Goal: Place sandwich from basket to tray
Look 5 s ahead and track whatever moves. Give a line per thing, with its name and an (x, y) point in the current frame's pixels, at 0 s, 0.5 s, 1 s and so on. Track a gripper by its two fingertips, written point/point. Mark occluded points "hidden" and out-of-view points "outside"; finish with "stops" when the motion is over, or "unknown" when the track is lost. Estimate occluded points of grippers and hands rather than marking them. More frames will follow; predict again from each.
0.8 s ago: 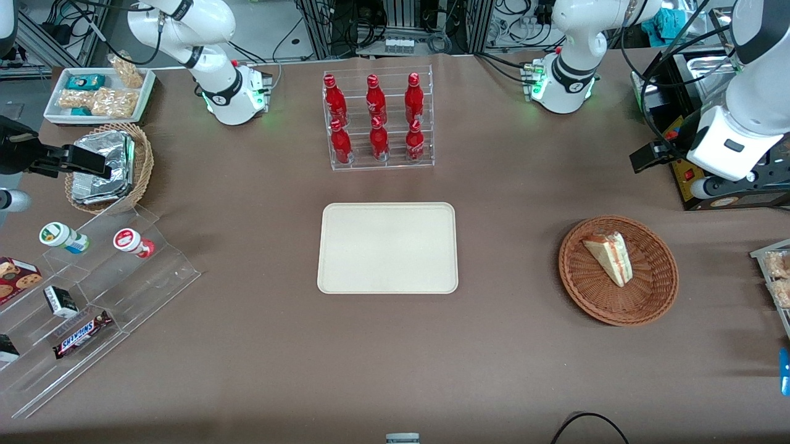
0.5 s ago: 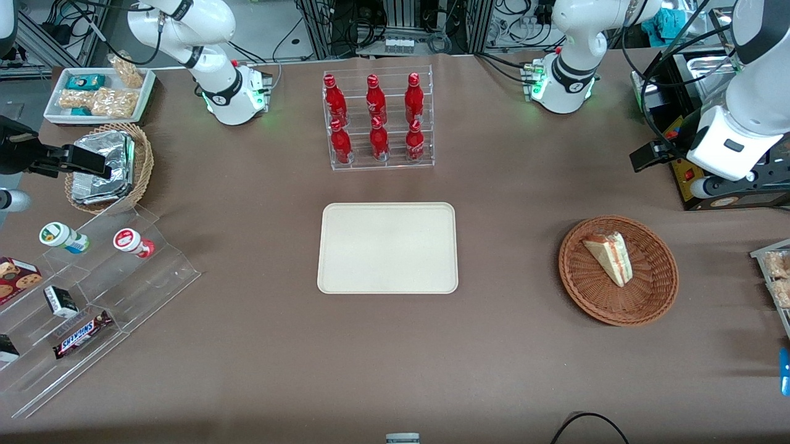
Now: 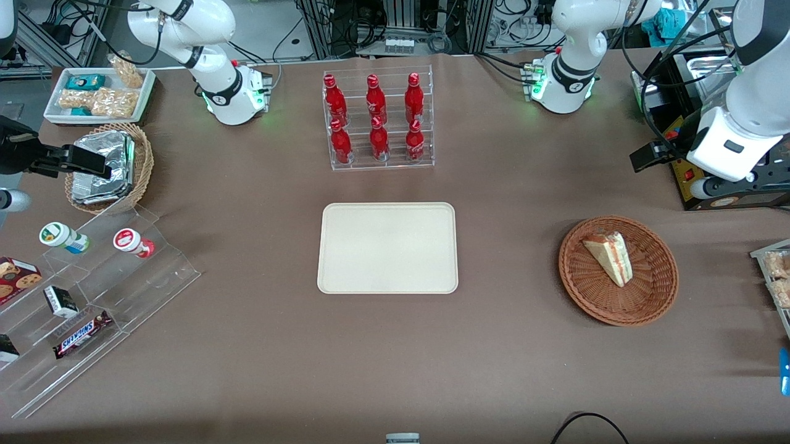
triangular sandwich: (610, 258) (610, 258) (610, 258) (610, 258) (610, 258) (610, 258) (610, 258) (610, 258) (612, 259) (616, 263) (594, 264)
gripper: (637, 168)/(686, 156) (637, 170)/(684, 156) (637, 170)/(684, 156) (636, 170)/(684, 156) (638, 195)/(680, 178) (632, 241)/(667, 225) (615, 263)/(645, 247) (599, 251)/(627, 236) (602, 247)/(623, 235) (610, 249)/(618, 244) (602, 249)/(610, 245)

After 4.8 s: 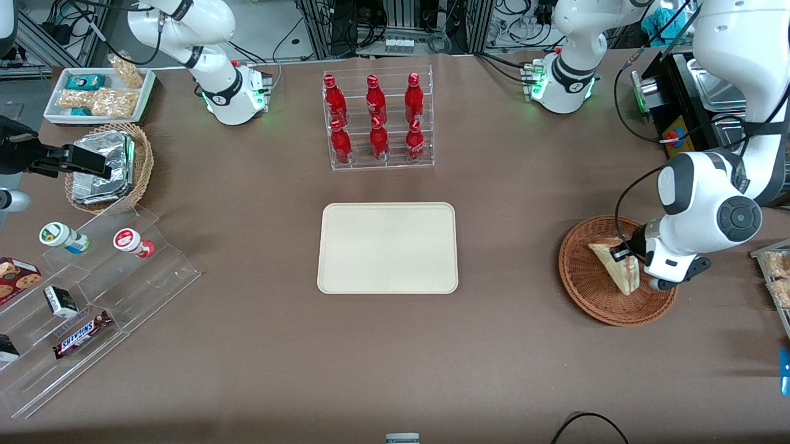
triangular sandwich: (618, 265) (550, 261) (482, 256) (422, 252) (394, 245) (392, 241) stops
gripper: (613, 252)/(621, 248) (553, 234)/(562, 232) (480, 223)/(489, 223) (420, 221)/(429, 221) (388, 219)/(398, 219) (382, 226)/(407, 224) (425, 254)/(461, 243) (574, 235)/(617, 226) (619, 202)/(665, 191) (622, 196)/(668, 184) (610, 189)/(656, 178)

